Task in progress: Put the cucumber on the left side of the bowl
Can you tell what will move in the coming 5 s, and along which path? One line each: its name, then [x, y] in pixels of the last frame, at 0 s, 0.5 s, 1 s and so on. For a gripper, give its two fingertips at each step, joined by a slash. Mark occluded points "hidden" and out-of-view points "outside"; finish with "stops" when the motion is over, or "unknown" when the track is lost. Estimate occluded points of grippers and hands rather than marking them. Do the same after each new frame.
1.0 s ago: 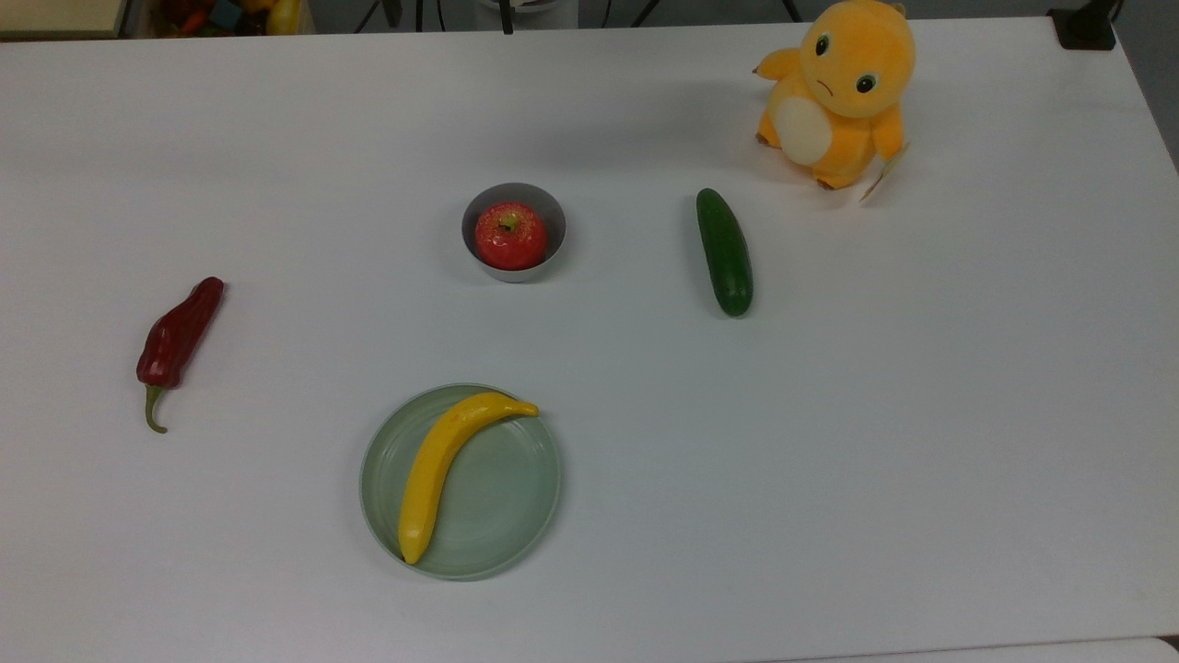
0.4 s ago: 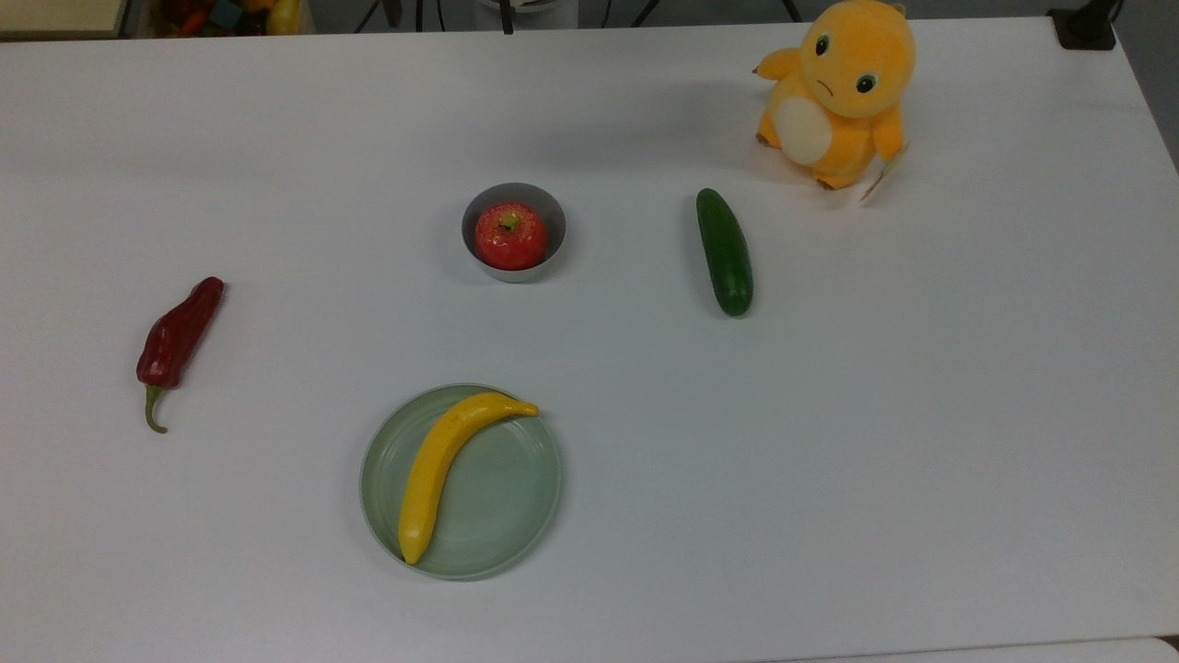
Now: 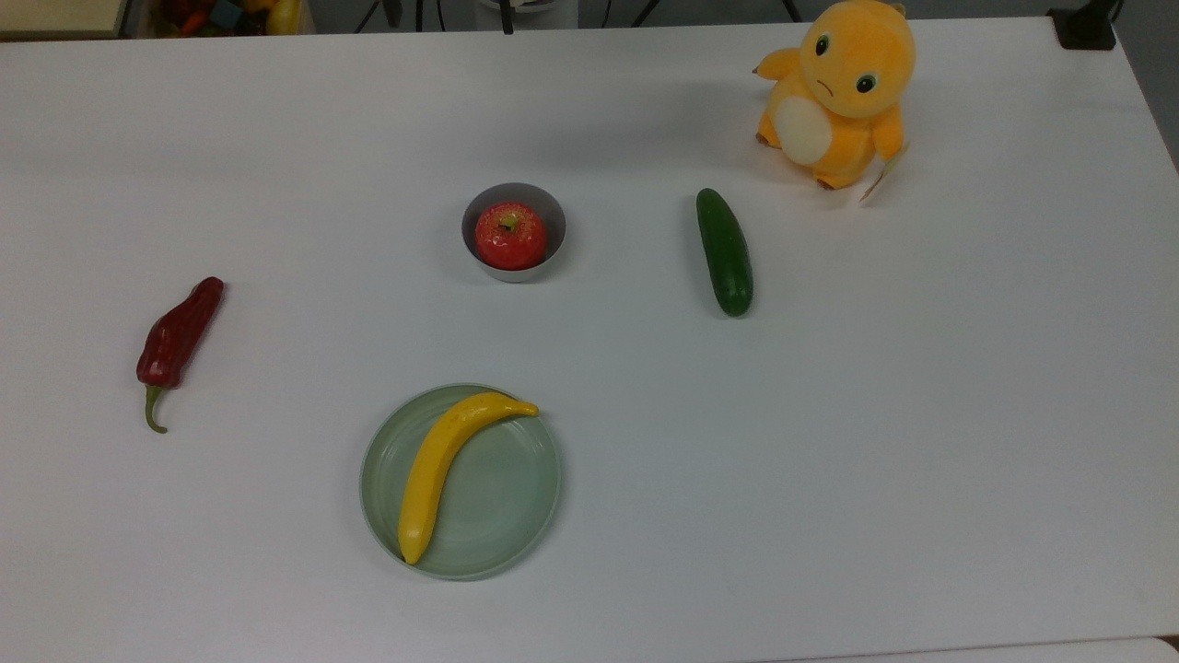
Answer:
gripper: [402, 24]/[505, 30] [402, 25]/[505, 31] [408, 29]/[509, 35] [475, 46]/[573, 43] [593, 56]/[684, 40] [642, 104]/[727, 83] [652, 145]/[733, 125] [675, 164]/[753, 145] [681, 179]/[757, 162] [687, 205]/[761, 187] [687, 227]/[752, 215]

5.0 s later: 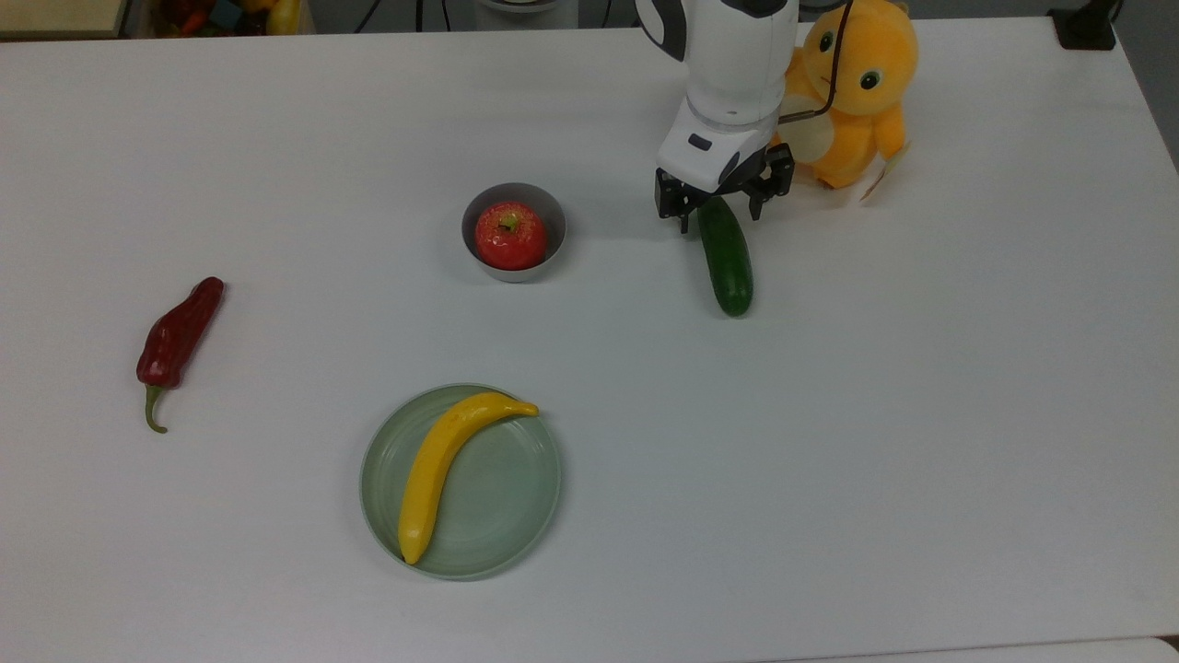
green cucumber: [724, 252] [722, 254] [717, 256] [692, 252] [653, 245] [628, 235] [621, 232] [619, 230] [611, 230] stops
gripper: [687, 227]/[753, 215] [699, 230]/[733, 224] [695, 231]/[730, 225] [676, 227]/[712, 221] [635, 218]/[671, 215] [606, 203]/[642, 201] [600, 200]/[636, 198] [598, 198]/[633, 196] [588, 196]/[626, 196] [561, 169]/[636, 172] [499, 92]/[588, 106]

